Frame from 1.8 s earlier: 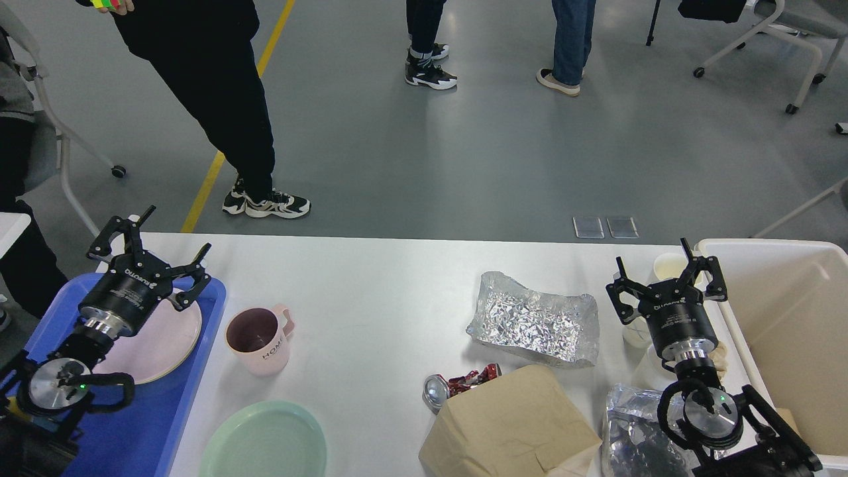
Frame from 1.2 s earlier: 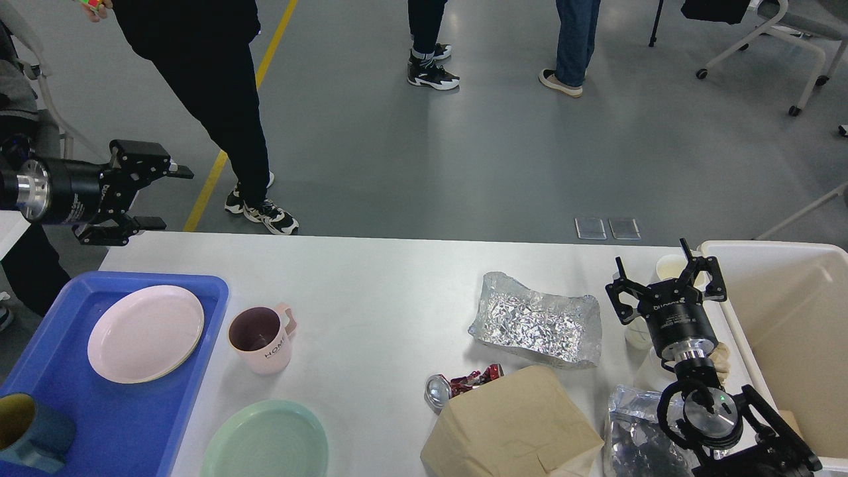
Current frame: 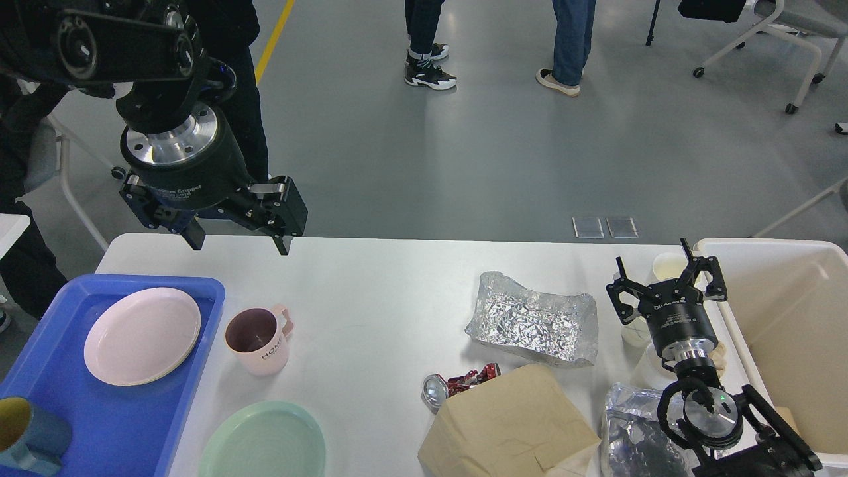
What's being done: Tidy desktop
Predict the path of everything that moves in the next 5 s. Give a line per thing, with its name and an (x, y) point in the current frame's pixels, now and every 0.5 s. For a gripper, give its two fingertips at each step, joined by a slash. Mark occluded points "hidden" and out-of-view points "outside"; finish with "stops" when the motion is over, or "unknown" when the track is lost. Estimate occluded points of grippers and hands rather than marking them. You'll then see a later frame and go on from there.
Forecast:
pink mug: (261, 339) (261, 339) (261, 339) (261, 339) (261, 339) (261, 339) (265, 340) (269, 342) (276, 338) (261, 325) (209, 318)
robot's left gripper: (281, 237)/(203, 229) (228, 241)/(147, 254) (229, 308)/(163, 329) (226, 365)/(169, 390) (234, 319)/(186, 351) (240, 323)/(198, 359) (260, 334)/(224, 366) (252, 350)/(243, 359) (254, 359)/(254, 359) (239, 346)/(239, 346) (181, 330)/(181, 330)

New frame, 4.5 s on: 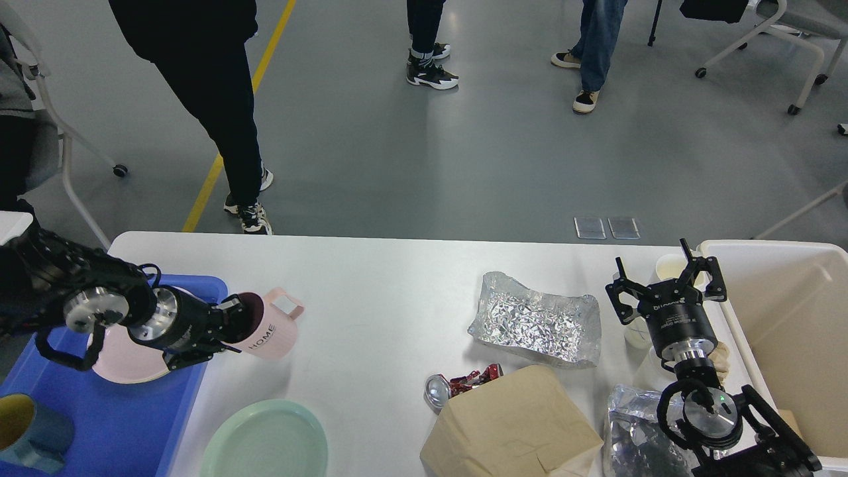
pink mug: (261, 325) (208, 318) (147, 346) (142, 403) (116, 415) stops
robot's left gripper: (238, 345)/(238, 345) (180, 329)/(180, 329) (114, 350)/(114, 350) (109, 417)/(109, 417) (84, 419)/(84, 419) (101, 422)/(52, 438) (104, 414)/(40, 440) (94, 417)/(24, 442) (82, 339)/(1, 354) (195, 225)/(109, 233) (254, 218)/(162, 218)

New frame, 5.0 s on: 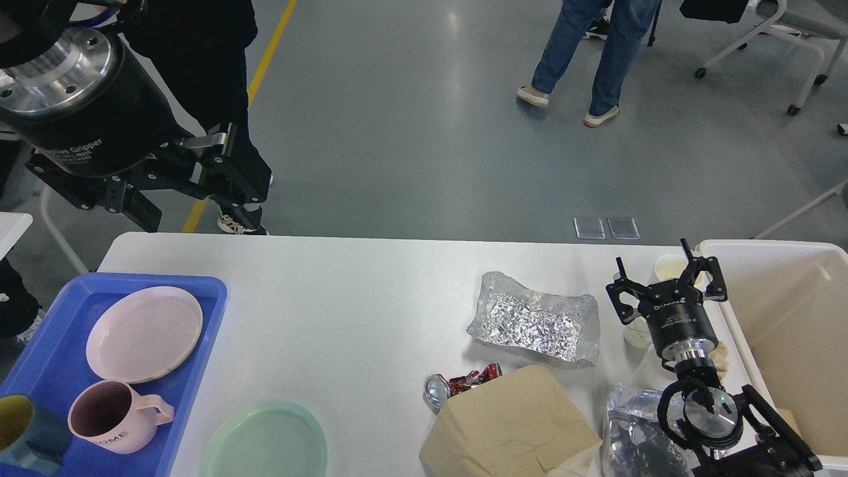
pale green plate: (265, 449) (265, 449) (265, 449) (265, 449) (265, 449) (265, 449) (265, 449) (265, 449) (264, 452) (262, 444) (249, 404)
robot's left gripper: (254, 217)/(162, 217) (253, 242)/(166, 244) (230, 352)/(167, 369) (235, 448)/(181, 472) outside (218, 474)/outside outside outside outside outside (182, 427)/(182, 427)

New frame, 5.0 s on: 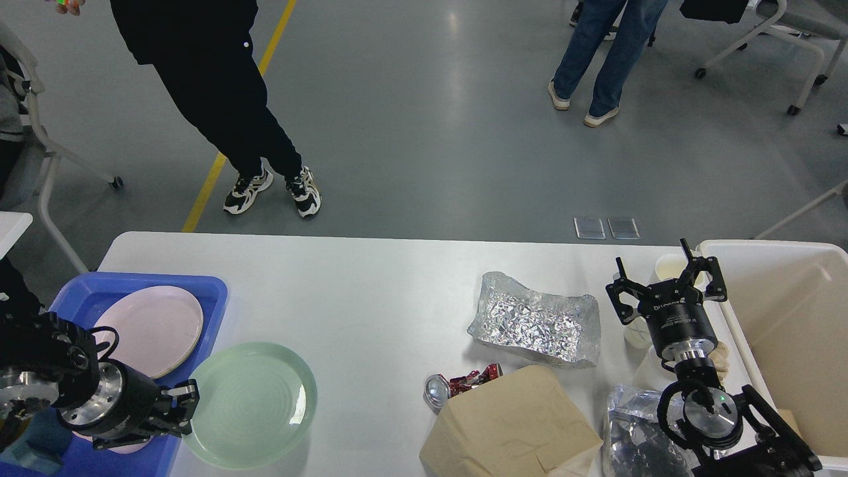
pale green plate: (249, 405) (245, 311) (265, 250) (192, 224) (139, 254) (133, 294) (133, 315) (144, 329) stops
robot's left gripper: (183, 429)/(183, 429) (171, 315)/(171, 315) (186, 278)/(186, 278) (118, 255)/(118, 255) (66, 290)/(66, 290) (58, 330)/(58, 330) (72, 349)/(72, 349) (92, 347)/(70, 363) (95, 318)/(42, 356) (154, 258)/(108, 296) (197, 167)/(204, 222)

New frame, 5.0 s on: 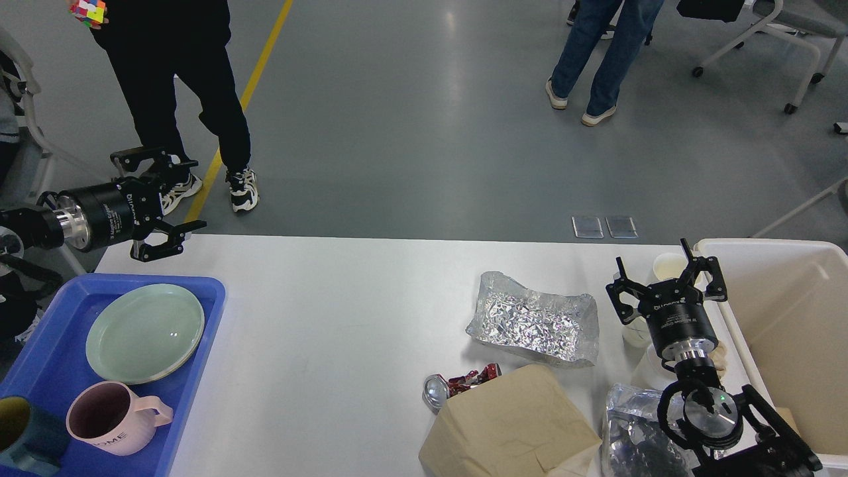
robot's left gripper: (197, 167)/(205, 221) (179, 149)/(230, 185) (129, 174)/(191, 199) (124, 171)/(188, 195) (125, 183)/(189, 202) (162, 222)/(219, 241) (185, 220)/(240, 241) stops

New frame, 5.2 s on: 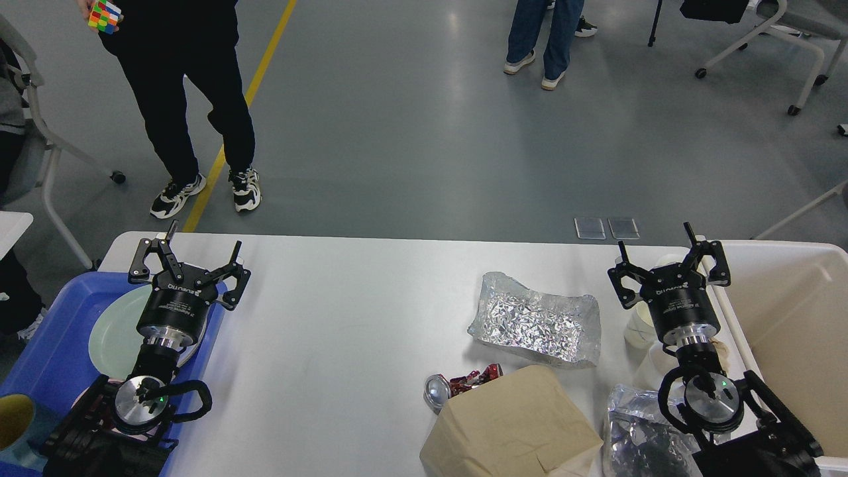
robot's right gripper: (684, 215)/(624, 234) (692, 213)/(632, 231) (681, 210)/(623, 231) (661, 178)/(604, 204) (638, 151)/(599, 198) (597, 156)/(616, 204) (557, 209)/(617, 224) (609, 252)/(692, 247) (583, 271)/(664, 268) (559, 309)/(636, 312) (535, 361)/(589, 390)

